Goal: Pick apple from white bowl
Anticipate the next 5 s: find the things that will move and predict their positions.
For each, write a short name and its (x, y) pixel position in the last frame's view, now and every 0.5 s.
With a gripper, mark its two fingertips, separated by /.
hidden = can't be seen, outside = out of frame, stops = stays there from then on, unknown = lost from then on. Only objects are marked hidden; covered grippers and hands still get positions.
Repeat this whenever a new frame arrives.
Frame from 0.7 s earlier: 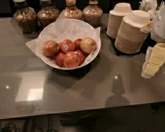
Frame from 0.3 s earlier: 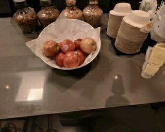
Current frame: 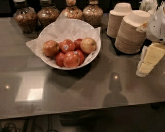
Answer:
robot gripper: (140, 74)/(138, 29) (132, 72)/(130, 28) (123, 70)/(122, 28) (114, 69)/(114, 28) (105, 67)/(106, 29) (96, 56)/(98, 37) (93, 54)/(95, 34) (91, 55)/(94, 28) (89, 54)/(90, 28) (87, 54)/(89, 29) (87, 54)/(90, 30)

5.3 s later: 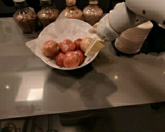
yellow-red apple: (88, 46) (88, 45) (88, 45) (88, 45) (88, 45) (88, 45) (88, 45) (86, 43) (82, 37) (81, 35) (80, 37)
robot gripper: (87, 55)/(90, 31) (86, 55)/(89, 33) (86, 55)/(88, 35) (85, 55)/(87, 37) (85, 53)/(87, 38) (85, 53)/(87, 38) (85, 52)/(86, 38) (84, 50)/(84, 36) (81, 45)/(81, 30) (80, 42)/(79, 26) (81, 46)/(76, 27)

